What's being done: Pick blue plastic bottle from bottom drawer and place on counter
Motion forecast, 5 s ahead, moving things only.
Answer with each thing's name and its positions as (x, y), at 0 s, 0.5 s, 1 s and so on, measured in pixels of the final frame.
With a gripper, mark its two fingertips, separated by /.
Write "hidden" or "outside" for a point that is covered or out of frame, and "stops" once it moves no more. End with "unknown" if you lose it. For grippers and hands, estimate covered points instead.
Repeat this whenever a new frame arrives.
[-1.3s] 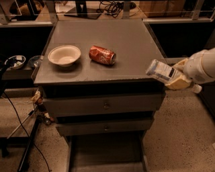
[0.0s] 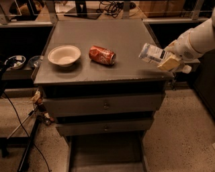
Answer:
clear plastic bottle with blue and white label: (163, 59) (157, 56) (152, 54) (148, 53) (144, 53) (142, 55) (141, 57) stops
robot gripper: (159, 67)/(161, 53) (153, 64)/(155, 50) (148, 61)/(150, 48) (144, 60)/(147, 47) (141, 60)/(143, 48) (138, 61)/(141, 49) (138, 63)/(140, 51) (138, 64)/(140, 53) (138, 64)/(140, 53) (138, 66)/(140, 52) (139, 70)/(140, 50)

